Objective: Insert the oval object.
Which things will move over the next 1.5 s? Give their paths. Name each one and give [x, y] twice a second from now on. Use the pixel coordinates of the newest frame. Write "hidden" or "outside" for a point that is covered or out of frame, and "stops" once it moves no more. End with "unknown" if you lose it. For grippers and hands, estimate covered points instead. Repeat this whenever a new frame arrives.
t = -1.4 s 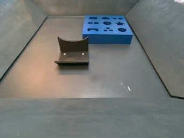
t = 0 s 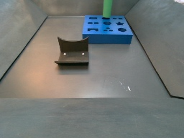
green oval peg: [108, 5] [107, 6] [106, 8] [106, 10]

